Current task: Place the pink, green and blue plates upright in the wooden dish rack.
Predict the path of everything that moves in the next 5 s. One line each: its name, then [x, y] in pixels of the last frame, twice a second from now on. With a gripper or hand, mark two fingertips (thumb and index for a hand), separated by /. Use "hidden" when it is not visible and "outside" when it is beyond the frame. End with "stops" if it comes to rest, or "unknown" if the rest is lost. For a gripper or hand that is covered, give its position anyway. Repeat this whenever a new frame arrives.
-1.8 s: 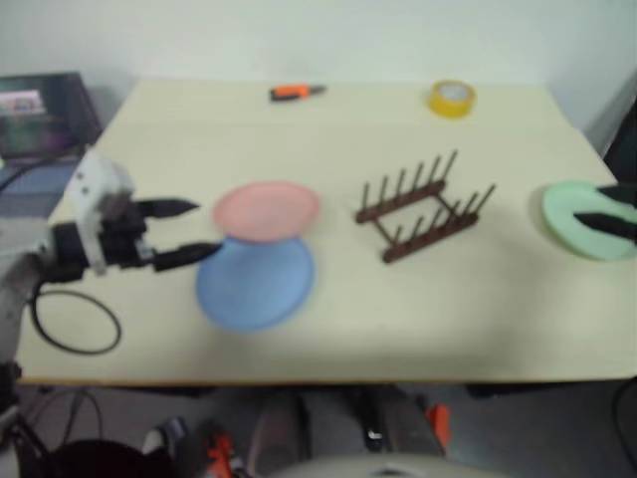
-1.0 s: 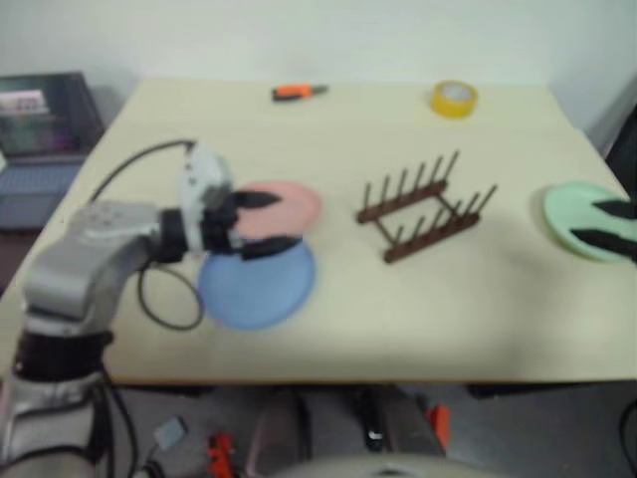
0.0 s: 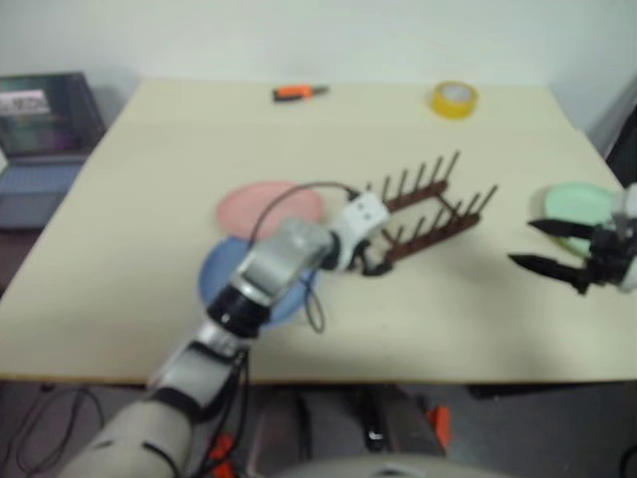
wooden dish rack: [422, 212] [422, 212] [430, 215] [449, 228] [455, 241] [450, 244] [450, 239] [450, 237] stops
left gripper: [376, 229]/[392, 266] [382, 243]/[396, 272] [388, 249]/[396, 265] [399, 262]/[403, 270] [401, 272]/[404, 280] [397, 272]/[400, 280] [396, 263]/[400, 275] [383, 240]/[389, 271] [383, 245]/[387, 265] [400, 271]/[403, 278] [409, 275]/[412, 282]
right gripper: [527, 223]/[508, 256] [527, 219]/[507, 251] [525, 220]/[505, 252] [545, 238]/[523, 271] [580, 265]/[556, 300] [579, 281]/[555, 316] [569, 289]/[546, 322] [564, 287]/[541, 320] [552, 294]/[541, 309] [520, 295]/[517, 299] [494, 277]/[492, 281]

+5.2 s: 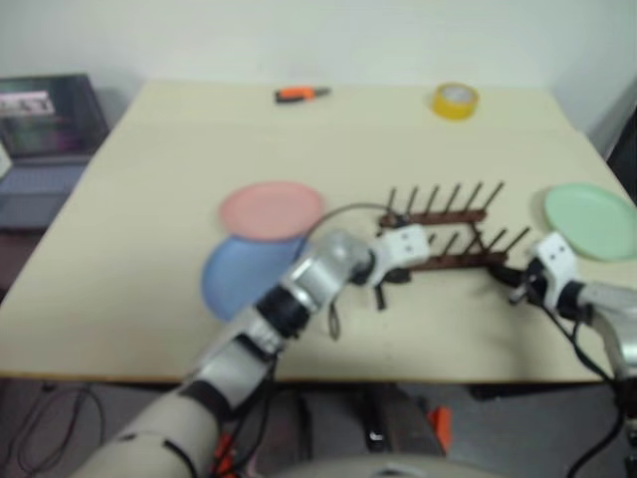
wooden dish rack: [445, 232] [434, 216] [431, 203] stops
left gripper: [409, 271]/[412, 278] [402, 253]/[406, 260] [392, 236]/[397, 242] [384, 223]/[388, 230] [350, 178]/[364, 196] [267, 151]/[292, 171] [216, 176]/[235, 172] [227, 198]/[244, 191] [232, 207]/[243, 198] [231, 207]/[235, 196] [229, 199]/[233, 189]
right gripper: [489, 266]/[487, 270] [460, 249]/[458, 253] [451, 237]/[449, 241] [448, 250]/[446, 253] [451, 238]/[444, 254] [440, 213]/[425, 251] [424, 206]/[408, 250] [420, 210]/[404, 255] [420, 213]/[404, 257] [420, 213]/[405, 256] [416, 210]/[401, 255]

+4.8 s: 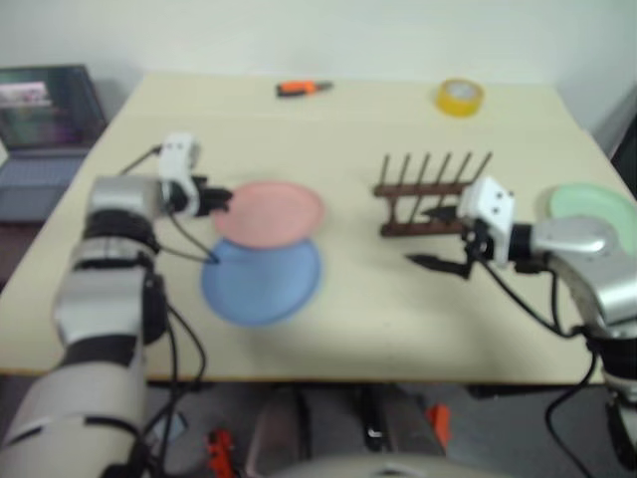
pink plate: [268, 214] [267, 207] [282, 148] [298, 139] [294, 136] [293, 135] [295, 130] [410, 15] [489, 56] [507, 88] [509, 114]
left gripper: [231, 206]/[235, 195] [227, 189]/[231, 180] [242, 116]/[247, 107] [258, 98]/[263, 90] [251, 100]/[256, 92] [246, 101]/[259, 95] [230, 26]/[275, 50] [202, 15]/[240, 70] [267, 90]/[293, 143] [282, 110]/[305, 161] [282, 114]/[305, 165]
right gripper: [420, 213]/[405, 256] [409, 205]/[394, 253] [312, 170]/[307, 231] [298, 167]/[297, 216] [301, 183]/[299, 198] [302, 182]/[300, 189] [301, 175]/[299, 182] [395, 32]/[403, 30] [489, 57]/[496, 55] [514, 84]/[521, 82] [518, 108]/[525, 106]

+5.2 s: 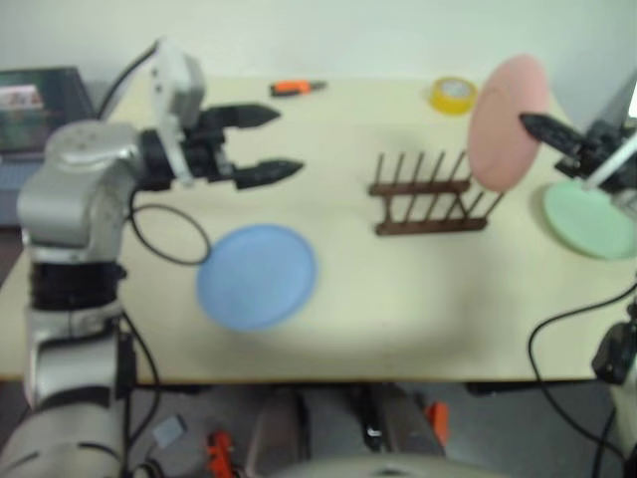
pink plate: [509, 123] [512, 140] [500, 165] [500, 165] [500, 165] [495, 164] [495, 164] [495, 164] [495, 164] [491, 163] [489, 162]
green plate: [596, 222] [596, 222] [596, 222] [596, 222] [596, 222] [589, 216] [589, 216] [589, 216] [589, 216] [589, 216] [584, 212]
left gripper: [282, 115]/[305, 165] [286, 119]/[308, 170] [284, 119]/[306, 171] [287, 121]/[307, 173] [318, 138]/[334, 192] [394, 153]/[402, 216] [388, 162]/[396, 224] [389, 166]/[399, 226] stops
right gripper: [519, 116]/[526, 115] [525, 131]/[532, 129] [517, 141]/[527, 139] [548, 144]/[533, 153] [571, 167]/[538, 187] [580, 202]/[545, 226] [584, 225]/[551, 248] [587, 247]/[559, 264] [600, 206]/[573, 240] [607, 214]/[585, 250] [605, 234]/[587, 270]

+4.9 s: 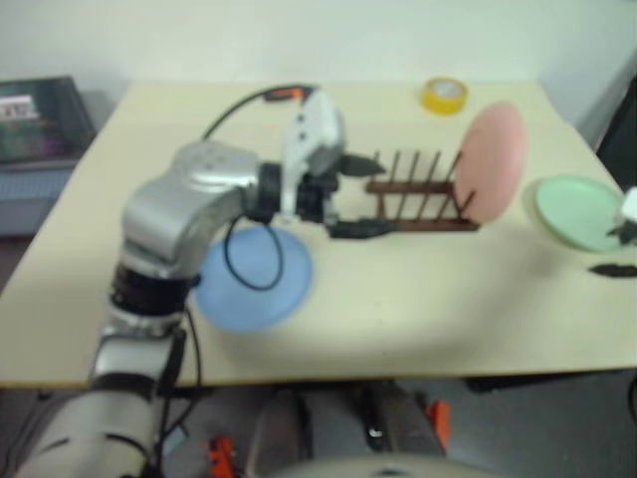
pink plate: [491, 162] [483, 160] [483, 160] [483, 160] [483, 160] [483, 160] [483, 160] [483, 160] [483, 160] [483, 160] [476, 159]
green plate: [585, 213] [579, 209] [579, 209] [579, 209] [579, 209] [579, 209] [579, 209] [579, 209] [579, 209] [579, 209] [573, 206]
left gripper: [387, 170]/[397, 228] [388, 171]/[399, 229] [389, 172]/[402, 230] [395, 174]/[408, 231] [394, 176]/[408, 232] [393, 178]/[407, 234] [392, 179]/[406, 235] [390, 182]/[404, 237] [389, 185]/[403, 241] [391, 189]/[407, 248] [393, 193]/[408, 251]
right gripper: [605, 234]/[587, 270] [605, 234]/[588, 271] [633, 186]/[598, 216] [635, 186]/[611, 214] [635, 203]/[602, 228] [623, 210]/[618, 230] [625, 203]/[616, 229] [624, 204]/[611, 237] [622, 207]/[606, 246] [599, 218]/[585, 255] [583, 231]/[584, 263]

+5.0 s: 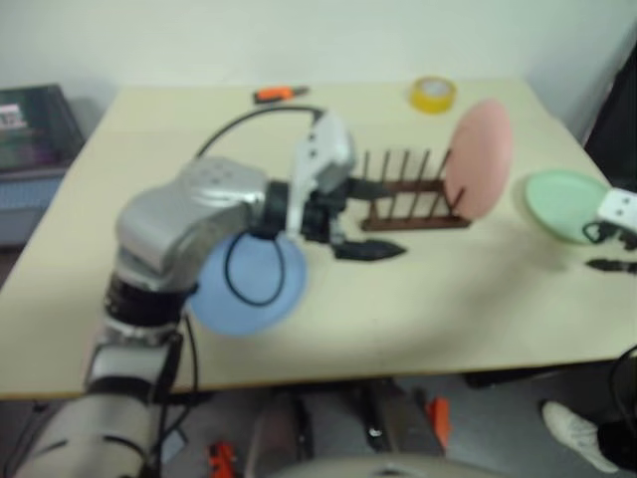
green plate: [573, 206] [573, 206] [574, 214] [571, 208] [571, 208] [571, 208] [583, 211] [594, 214] [596, 219] [604, 186] [612, 152]
left gripper: [393, 193]/[408, 251] [394, 197]/[409, 255] [392, 201]/[408, 257] [389, 200]/[405, 256] [389, 199]/[405, 255] [388, 198]/[405, 255] [388, 201]/[405, 257] [387, 205]/[405, 260] [387, 207]/[405, 262] [392, 200]/[408, 256] [396, 193]/[410, 250]
right gripper: [583, 231]/[584, 263] [566, 245]/[580, 263] [567, 247]/[575, 252] [569, 249]/[577, 253] [573, 254]/[581, 257] [573, 260]/[582, 263] [572, 261]/[581, 264] [571, 262]/[580, 265] [570, 263]/[579, 266] [591, 228]/[600, 232] [612, 194]/[620, 198]
human hand: outside [607, 160]/[602, 143] [613, 194]/[595, 180] outside outside outside outside outside outside outside outside

